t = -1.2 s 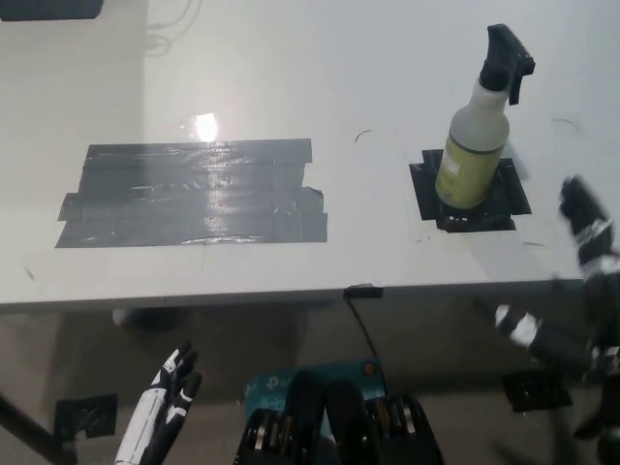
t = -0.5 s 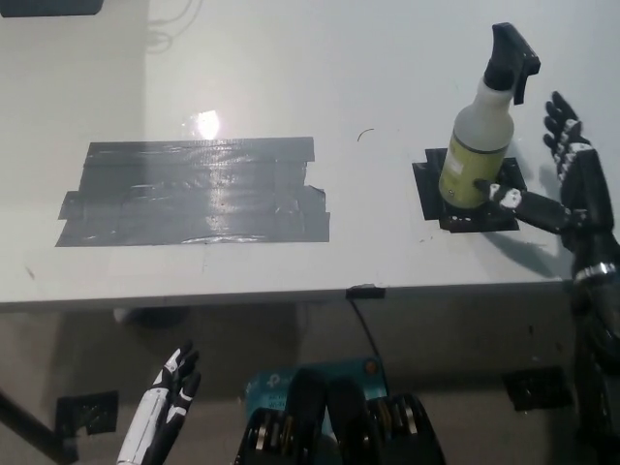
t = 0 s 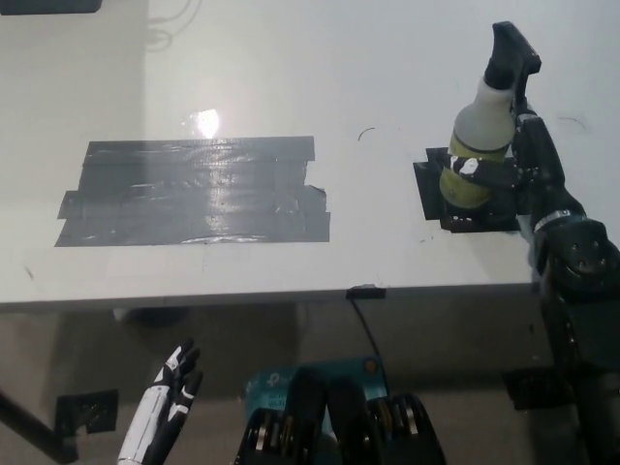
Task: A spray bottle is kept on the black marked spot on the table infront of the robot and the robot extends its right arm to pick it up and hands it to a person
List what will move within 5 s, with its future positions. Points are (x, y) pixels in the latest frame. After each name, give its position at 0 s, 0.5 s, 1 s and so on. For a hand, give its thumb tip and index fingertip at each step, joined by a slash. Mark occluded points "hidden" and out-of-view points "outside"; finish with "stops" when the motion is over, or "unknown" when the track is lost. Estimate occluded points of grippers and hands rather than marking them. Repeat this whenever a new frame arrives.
spray bottle with green label: (480, 131) (480, 129) (484, 103) (466, 78) (372, 91) (350, 125) (339, 88) (328, 37) hidden hidden hidden
left robot hand: (200, 372)/(191, 340) (200, 367)/(192, 335) (199, 363)/(192, 330) (198, 359)/(192, 326) (197, 358)/(192, 324) (205, 359)/(196, 323) (211, 355)/(200, 319) (212, 356)/(205, 319) (202, 353)/(204, 320) (199, 358)/(201, 327) (195, 376)/(197, 345)
right robot hand: (438, 158)/(513, 95) (438, 167)/(492, 130) (436, 139)/(490, 115) (413, 110)/(470, 92) (322, 125)/(374, 108) (305, 158)/(352, 149) (297, 121)/(347, 110) (340, 112)/(386, 68) (409, 208)/(457, 122) (441, 344)/(488, 254) (427, 395)/(469, 309)
human hand: outside outside outside outside outside (400, 17)/(363, 17) (383, 10)/(356, 2) outside outside outside outside

